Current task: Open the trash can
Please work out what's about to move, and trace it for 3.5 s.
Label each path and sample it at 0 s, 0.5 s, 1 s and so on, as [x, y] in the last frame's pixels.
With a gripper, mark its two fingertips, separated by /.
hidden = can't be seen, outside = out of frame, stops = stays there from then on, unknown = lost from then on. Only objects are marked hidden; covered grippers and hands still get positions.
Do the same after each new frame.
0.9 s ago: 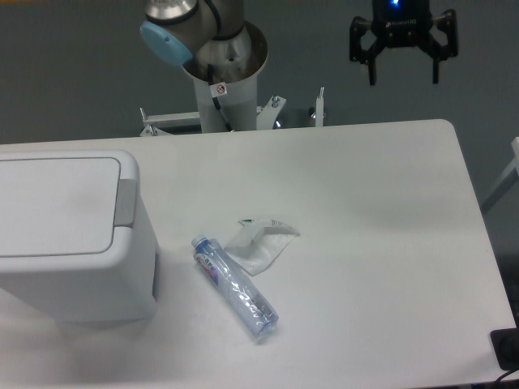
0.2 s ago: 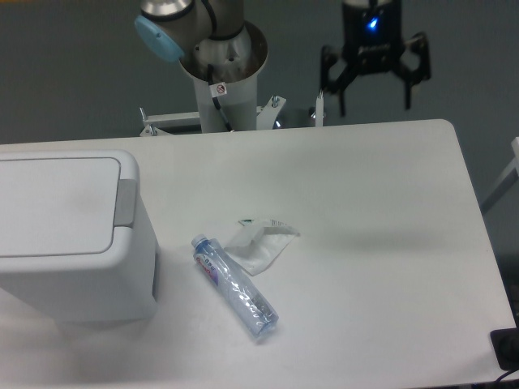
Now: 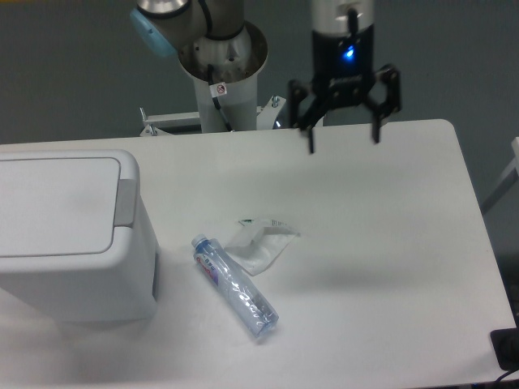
gripper: [376, 138]/[317, 149] [261, 190]/[202, 190] [208, 202]/[149, 197] [197, 208]/[138, 202] [194, 215]/[136, 210] [194, 215]/[135, 210] [194, 214]/[134, 208] [325, 173]/[256, 182]

